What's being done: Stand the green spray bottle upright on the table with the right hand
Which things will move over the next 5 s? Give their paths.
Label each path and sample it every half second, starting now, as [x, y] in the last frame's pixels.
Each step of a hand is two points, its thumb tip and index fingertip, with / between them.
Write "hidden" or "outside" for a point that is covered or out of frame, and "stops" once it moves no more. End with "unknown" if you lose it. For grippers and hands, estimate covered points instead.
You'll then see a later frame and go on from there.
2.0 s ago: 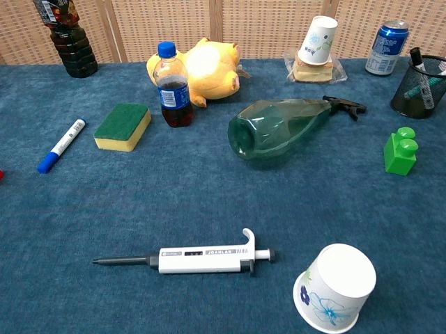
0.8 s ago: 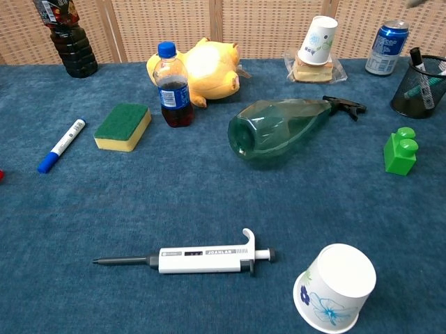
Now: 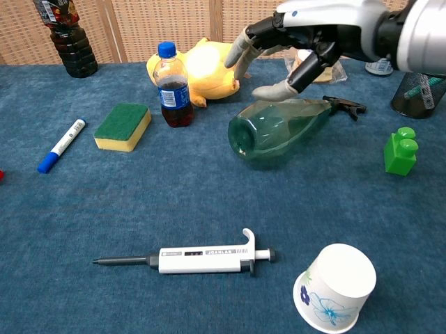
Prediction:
green spray bottle: [284, 126] [284, 126] [291, 129] [326, 137] [385, 137] [378, 136] stops
green toy block: [401, 152] [401, 152] [401, 152] [401, 152] [427, 155] stops
five-fingered robot hand: [254, 93]/[227, 65] [229, 89]/[225, 88] [237, 129]/[236, 120] [287, 159]/[284, 141] [367, 150]/[359, 135] [338, 83]/[321, 79] [306, 18]/[297, 31] [313, 40]/[312, 52] [349, 54]/[350, 63] [355, 70]/[362, 72] [351, 85]/[362, 85]

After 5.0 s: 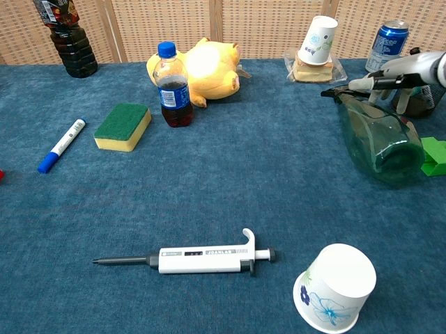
green spray bottle: [378, 136] [351, 152] [339, 183] [339, 178] [340, 177] [340, 178] [344, 177] [352, 166] [337, 157] [308, 109] [292, 70]
five-fingered robot hand: [351, 85]/[362, 85] [298, 100]/[307, 102] [275, 118]/[268, 116] [277, 120]/[271, 95] [266, 157]/[257, 111] [269, 164]/[266, 121] [280, 170]/[283, 137] [301, 177]/[284, 145] [280, 161]/[270, 129] [250, 79]/[254, 47] [259, 0]/[275, 0]

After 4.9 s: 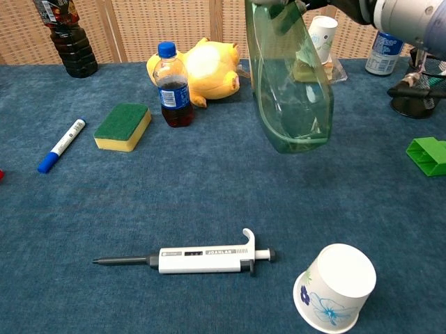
green spray bottle: [289, 71] [304, 65] [314, 68] [329, 76] [340, 78] [342, 79] [337, 78] [330, 78] [328, 79] stops
five-fingered robot hand: [254, 0]/[268, 0] [280, 2]/[300, 0] [291, 19]/[311, 0] [306, 40]/[322, 0] [326, 45]/[338, 7] [334, 45]/[341, 14] [336, 45]/[340, 17] [329, 46]/[329, 18] [324, 40]/[323, 13] [322, 26]/[314, 13] [330, 14]/[318, 13]

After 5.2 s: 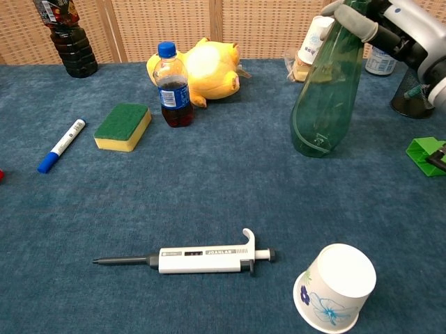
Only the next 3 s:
five-fingered robot hand: [337, 10]/[323, 13] [352, 6]/[345, 4] [391, 1]/[373, 5] outside outside outside outside

